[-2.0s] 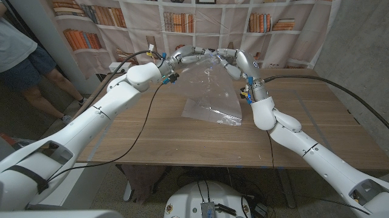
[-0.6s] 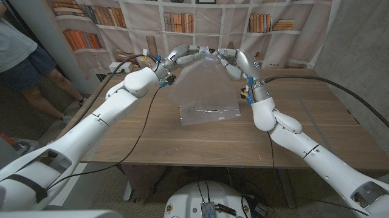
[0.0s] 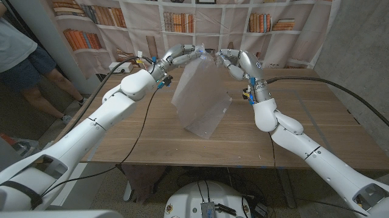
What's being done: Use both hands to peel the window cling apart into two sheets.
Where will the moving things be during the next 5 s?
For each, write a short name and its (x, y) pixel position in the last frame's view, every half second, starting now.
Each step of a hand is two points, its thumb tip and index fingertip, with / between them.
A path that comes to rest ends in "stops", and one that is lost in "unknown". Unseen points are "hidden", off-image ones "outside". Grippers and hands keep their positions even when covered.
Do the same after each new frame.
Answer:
frosted translucent plastic sheet: (201, 95) (202, 96) (201, 93) (199, 92) (197, 91) (195, 90) (192, 90) (189, 90) (186, 90) (183, 92) (182, 93)
clear glossy plastic sheet: (204, 95) (211, 96) (216, 94) (218, 93) (220, 91) (222, 90) stops
left robot hand: (200, 54)/(202, 50) (197, 52)/(198, 48) (191, 51)/(190, 47) (186, 52)/(186, 48) (182, 52)/(181, 49) (177, 53)/(177, 50) (171, 55)/(172, 51) (165, 57)/(167, 53) (158, 57)/(160, 54) (153, 59)/(155, 56) (150, 63)/(153, 60)
right robot hand: (219, 56)/(218, 53) (222, 56)/(219, 53) (226, 56)/(224, 53) (227, 56)/(225, 53) (229, 57)/(227, 53) (230, 57)/(228, 54) (231, 57)/(229, 54) (232, 56)/(231, 53) (233, 56)/(232, 53) stops

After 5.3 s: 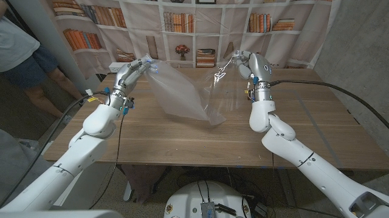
frosted translucent plastic sheet: (181, 93) (177, 94) (173, 96) (169, 96) (168, 95) (167, 94) (168, 94) (168, 94) (168, 91) (168, 90) (165, 89)
clear glossy plastic sheet: (225, 88) (226, 88) (227, 86) (228, 85) (231, 83) (235, 82) (238, 82) (240, 83) (243, 82) stops
left robot hand: (148, 65)/(151, 62) (142, 64)/(143, 61) (137, 67)/(139, 64) (134, 69)/(136, 66) (132, 69)/(135, 65) (132, 68)/(134, 65) (130, 70)/(133, 67) (129, 72)/(132, 68) (128, 70)/(130, 67) (127, 70)/(129, 67) (124, 71)/(126, 66)
right robot hand: (236, 58)/(235, 55) (239, 57)/(239, 53) (241, 56)/(241, 52) (244, 55)/(243, 51) (250, 54)/(249, 49) (258, 54)/(257, 49) (261, 55)/(260, 50) (264, 57)/(264, 52) (269, 61)/(269, 56) (274, 64)/(274, 60) (277, 66)/(278, 61)

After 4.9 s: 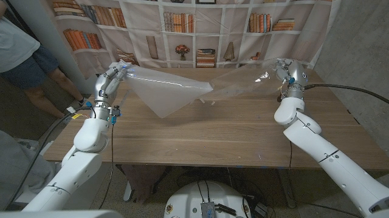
frosted translucent plastic sheet: (165, 89) (166, 88) (165, 88) (163, 88) (149, 96) (140, 100) (138, 98) (136, 96) (134, 95) (131, 95) (130, 95)
clear glossy plastic sheet: (245, 83) (244, 85) (245, 85) (246, 85) (255, 87) (260, 88) stops
left robot hand: (125, 71)/(126, 67) (123, 70)/(125, 66) (122, 70)/(123, 66) (119, 70)/(121, 67) (111, 70)/(113, 66) (104, 69)/(106, 65) (100, 67)/(101, 64) (95, 65)/(96, 62) (90, 66)/(91, 62) (86, 67)/(87, 64) (83, 70)/(84, 66)
right robot hand: (277, 65)/(277, 61) (280, 67)/(281, 62) (283, 68)/(284, 64) (285, 68)/(286, 64) (287, 68)/(287, 64) (288, 68)/(289, 64) (289, 68)/(290, 63) (291, 67)/(291, 63) (291, 68)/(292, 63) (292, 69)/(293, 65) (294, 70)/(295, 66)

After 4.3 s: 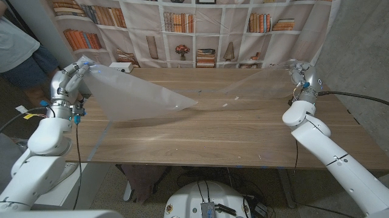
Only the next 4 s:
frosted translucent plastic sheet: (132, 94) (130, 95) (129, 95) (126, 96) (119, 102) (118, 104) (119, 102) (123, 101) (129, 101)
clear glossy plastic sheet: (260, 88) (261, 89) (261, 90) (263, 90) (270, 92) (272, 91) (270, 89) (266, 89) (266, 89)
left robot hand: (87, 67)/(88, 63) (84, 69)/(85, 65) (81, 71)/(82, 67) (79, 73)/(80, 69) (78, 74)/(79, 71) (81, 75)/(82, 71) (88, 74)/(89, 70) (98, 71)/(100, 68) (109, 69)/(111, 66)
right robot hand: (291, 68)/(292, 64) (293, 70)/(294, 65) (295, 71)/(296, 66) (297, 72)/(298, 67) (298, 72)/(300, 68) (298, 71)/(299, 67) (293, 69)/(294, 64) (283, 67)/(283, 62) (279, 66)/(279, 62)

